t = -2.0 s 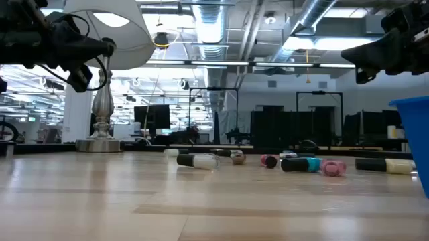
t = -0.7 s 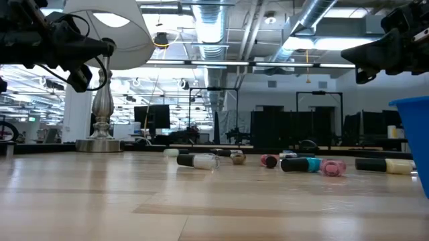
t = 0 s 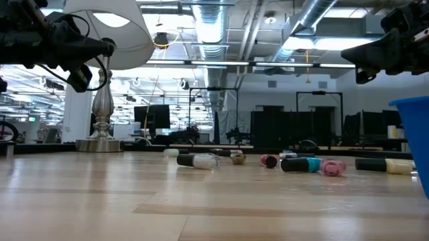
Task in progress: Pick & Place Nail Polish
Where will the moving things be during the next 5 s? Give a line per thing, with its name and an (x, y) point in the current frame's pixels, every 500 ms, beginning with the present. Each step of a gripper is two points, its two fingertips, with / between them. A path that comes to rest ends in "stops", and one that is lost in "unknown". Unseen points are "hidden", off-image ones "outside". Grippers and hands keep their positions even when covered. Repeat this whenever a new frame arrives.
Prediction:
robot's right gripper: (340, 57)/(340, 57) (337, 58)/(337, 58) (337, 58)/(337, 58) (331, 53)/(331, 57) (303, 64)/(310, 72) (280, 85)/(292, 87) (278, 135)/(294, 135) (278, 141)/(294, 141) (280, 148)/(296, 148) (280, 155)/(296, 154) (284, 155)/(291, 154)

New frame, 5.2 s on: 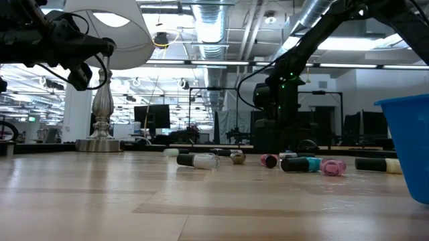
dark blue nail polish bottle: (288, 154) (288, 151) (289, 99) (321, 25) hidden hidden hidden hidden hidden hidden hidden
robot's right gripper: (284, 155)/(291, 154) (283, 150)/(290, 150) (278, 103)/(284, 105) (309, 27)/(314, 35) outside outside outside outside (349, 60)/(348, 69) (378, 139)/(370, 144) (380, 172)/(371, 172)

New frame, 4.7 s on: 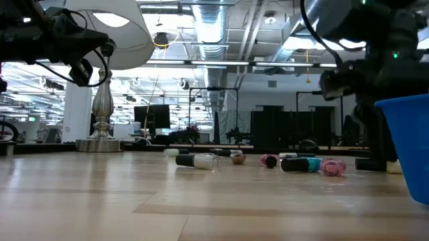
pale yellow nail polish bottle: (387, 166) (387, 165) (389, 165) (398, 166) (399, 166) (399, 166) (399, 166) (399, 166) (399, 166) (397, 165) (395, 163)
robot's left gripper: (109, 39)/(109, 39) (111, 46)/(111, 46) (113, 53)/(113, 53) (114, 53)/(114, 53) (115, 53)/(115, 53) (113, 44)/(113, 44) (108, 24)/(108, 24) stops
robot's right gripper: (384, 164)/(374, 165) (380, 176)/(373, 175) (375, 167)/(372, 167) (373, 158)/(366, 156) (364, 153)/(364, 153) (354, 139)/(366, 139) (367, 145)/(389, 143) (378, 160)/(415, 162) (388, 181)/(424, 179) (398, 179)/(411, 178) (397, 169)/(407, 169)

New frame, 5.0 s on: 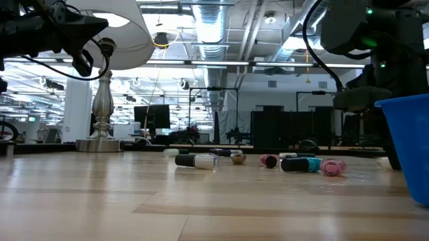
pale yellow nail polish bottle: (395, 163) (384, 157) (357, 72) hidden hidden hidden hidden hidden hidden hidden hidden
robot's left gripper: (108, 23)/(108, 23) (108, 23)/(108, 23) (108, 23)/(108, 23) (108, 23)/(108, 23) (108, 22)/(108, 22) (107, 19)/(107, 19) (107, 18)/(107, 18) stops
robot's right gripper: (397, 169)/(407, 169) (393, 160)/(397, 160) (368, 71)/(370, 74) outside outside outside (381, 26)/(406, 39) (307, 97)/(341, 100) (303, 143)/(344, 141) (315, 164)/(354, 160) (314, 172)/(343, 170)

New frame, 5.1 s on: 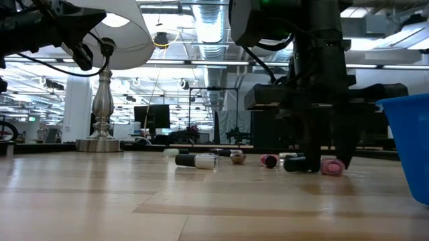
light pink nail polish bottle: (331, 167) (325, 166) (322, 166) (327, 167) (326, 167) (310, 156) (259, 93) (200, 9) hidden hidden hidden
teal nail polish bottle: (303, 165) (298, 165) (288, 163) (273, 163) (265, 162) (261, 162) (247, 161) stops
magenta nail polish bottle: (269, 161) (269, 161) (269, 161) (260, 160) stops
robot's right gripper: (315, 171)/(338, 170) (309, 170)/(328, 169) (317, 186)/(335, 185) (318, 182)/(324, 182) (312, 179)/(318, 178) (295, 166)/(300, 166) (246, 98)/(252, 100) (190, 15)/(194, 19) outside outside outside

